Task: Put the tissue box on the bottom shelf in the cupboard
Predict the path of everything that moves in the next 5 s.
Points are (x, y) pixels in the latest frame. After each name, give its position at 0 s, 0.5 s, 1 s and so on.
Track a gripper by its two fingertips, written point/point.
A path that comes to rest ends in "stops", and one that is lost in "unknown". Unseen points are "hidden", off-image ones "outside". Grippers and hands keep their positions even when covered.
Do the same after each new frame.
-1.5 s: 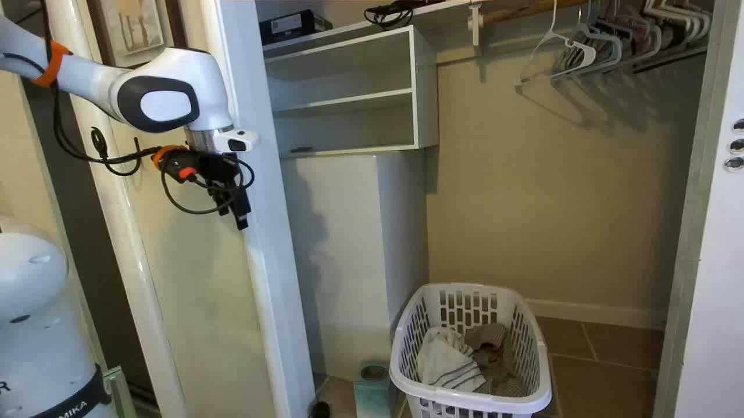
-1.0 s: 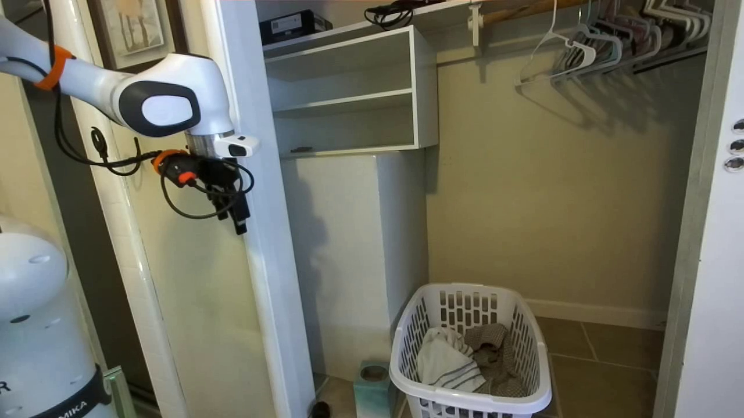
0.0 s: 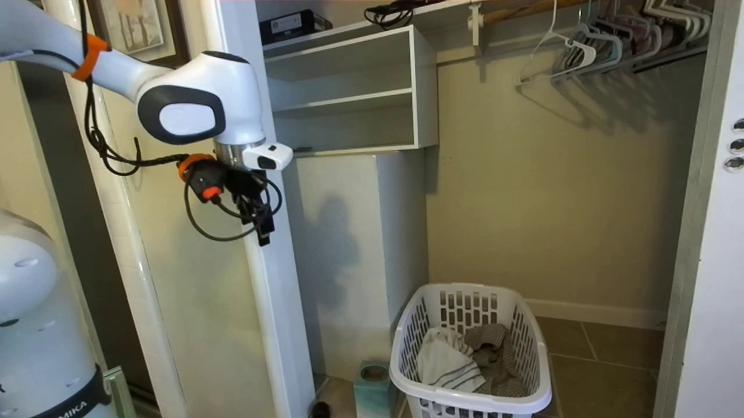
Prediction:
gripper: (267, 245)/(251, 225) (298, 307)/(285, 279) (321, 332)/(316, 304) (323, 333)/(317, 305) (323, 333)/(317, 305) (323, 333)/(317, 305) (330, 326)/(324, 298) (328, 386)/(327, 354) outside/(353, 384) (360, 415)/(359, 381) (359, 414)/(359, 381)

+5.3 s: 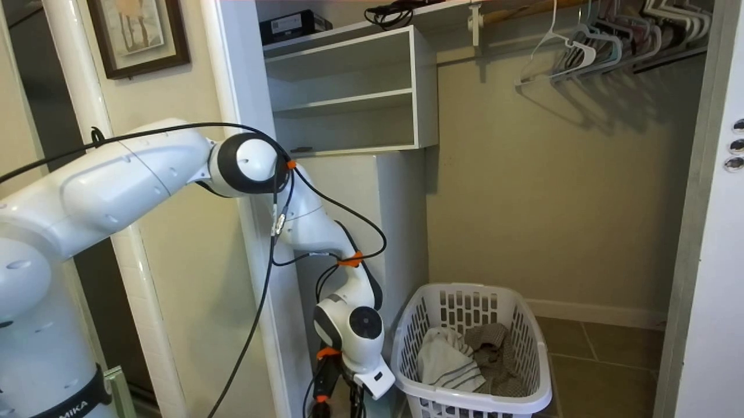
teal tissue box: (373, 392) (373, 392) (373, 392) (373, 392) (373, 392) (373, 392) (373, 392) (373, 389) (373, 383) (373, 375) (370, 357)
gripper: (354, 412)/(355, 379) (354, 404)/(358, 373) (357, 410)/(362, 380) (361, 412)/(366, 382) (365, 411)/(370, 381) (367, 405)/(372, 377) (372, 403)/(376, 375) (369, 401)/(371, 379) (369, 399)/(369, 392) (371, 384)/(371, 384) (366, 359)/(366, 359)

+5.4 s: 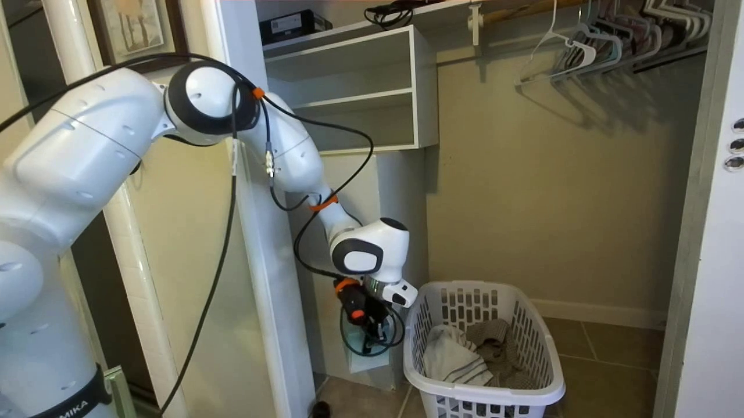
teal tissue box: (367, 343) (374, 304) (391, 243) (391, 217) (395, 188) (401, 157) (403, 131) (388, 131) (380, 117) (370, 113) (361, 123)
gripper: (367, 352)/(367, 351) (379, 316)/(379, 316) (402, 244)/(402, 244) (404, 209)/(404, 209) (405, 209)/(404, 209) (437, 144)/(437, 144) (422, 125)/(422, 125) (408, 125)/(408, 125) (402, 108)/(401, 108) (391, 107)/(391, 107) (378, 116)/(374, 117)

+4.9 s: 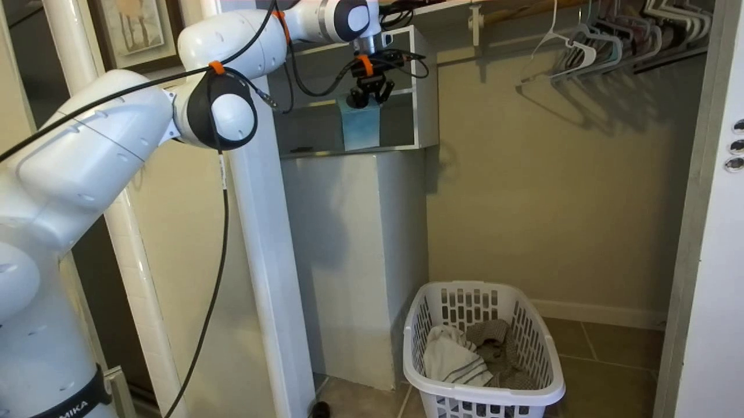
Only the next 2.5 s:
gripper: (378, 115)/(376, 116) (383, 115)/(367, 119) (388, 105)/(361, 111) (393, 91)/(365, 96) (376, 77)/(347, 82) (379, 69)/(340, 70)

